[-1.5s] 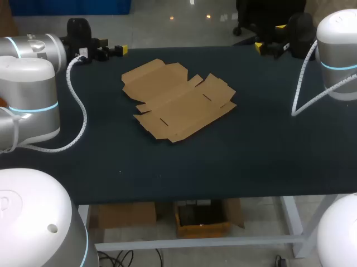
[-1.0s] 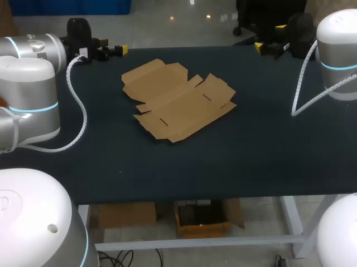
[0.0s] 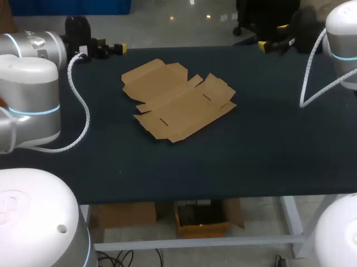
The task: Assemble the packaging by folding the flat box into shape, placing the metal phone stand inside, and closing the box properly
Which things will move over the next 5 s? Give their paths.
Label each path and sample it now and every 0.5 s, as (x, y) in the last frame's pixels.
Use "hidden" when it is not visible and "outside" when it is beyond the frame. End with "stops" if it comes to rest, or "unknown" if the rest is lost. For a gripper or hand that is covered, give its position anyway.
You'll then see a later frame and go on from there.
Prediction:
robot's left gripper: (111, 44) (107, 50) (109, 58) (109, 59) (110, 63) (113, 72) (114, 80) (115, 82) (116, 84) (113, 85) (111, 85)
robot's right gripper: (273, 36) (274, 33) (272, 44) (273, 45) (272, 49) (260, 58) (250, 67) (241, 77) (234, 81) (226, 84) (223, 87)

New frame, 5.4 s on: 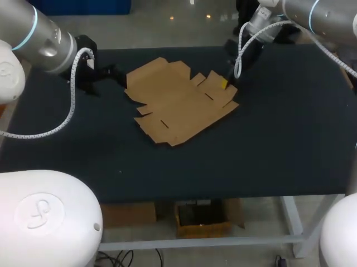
brown cardboard box blank: (180, 101) (182, 108) (183, 111) (183, 112) (183, 112) (183, 112) (187, 113) (190, 116) stops
robot's left gripper: (111, 86) (112, 87) (113, 87) (115, 87) (115, 87) (113, 89) (112, 92) (112, 95) (110, 97) (112, 96) (115, 99)
robot's right gripper: (226, 86) (229, 96) (238, 106) (242, 95) (231, 93) (225, 95) (231, 98) (236, 105) (240, 108) (244, 108) (245, 107)

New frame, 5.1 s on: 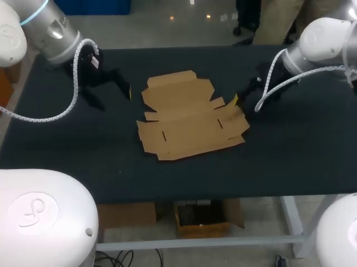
brown cardboard box blank: (190, 117) (190, 117) (190, 117) (190, 122) (190, 125) (192, 127) stops
robot's left gripper: (114, 100) (116, 103) (115, 107) (113, 109) (112, 111) (114, 111) (114, 112) (113, 109) (112, 99) (113, 90) (110, 92)
robot's right gripper: (246, 106) (238, 108) (236, 109) (237, 121) (240, 126) (243, 129) (244, 129) (250, 125) (263, 110) (268, 99) (262, 100)

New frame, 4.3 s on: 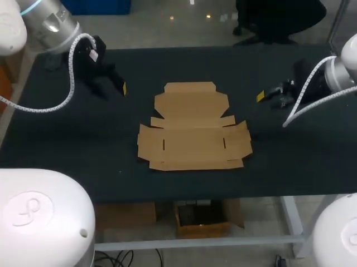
robot's left gripper: (114, 92) (110, 91) (110, 91) (123, 92) (127, 101) (130, 104) (135, 107) (139, 109) (141, 113) (144, 116) (146, 118)
robot's right gripper: (269, 102) (264, 99) (262, 100) (257, 102) (253, 110) (249, 115) (246, 114) (242, 116) (239, 116) (237, 117) (235, 117)

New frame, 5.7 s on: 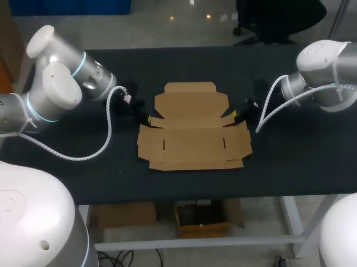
robot's left gripper: (148, 120) (150, 119) (152, 117) (155, 117) (157, 117) (161, 117) (163, 117) (165, 118) (167, 118) stops
robot's right gripper: (235, 118) (233, 116) (232, 115) (231, 116) (229, 117) (228, 116) (225, 117) (222, 117) (220, 118) stops

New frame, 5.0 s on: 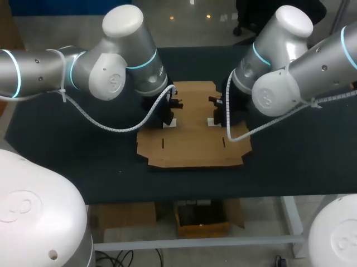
robot's left gripper: (168, 120) (161, 110) (146, 102) (137, 108) (131, 120) (124, 135) (121, 148) (118, 153) (118, 152) (121, 159) (126, 165)
robot's right gripper: (218, 120) (231, 115) (246, 115) (262, 121) (270, 126) (276, 134) (277, 146) (278, 155) (275, 157) (266, 163) (263, 167)

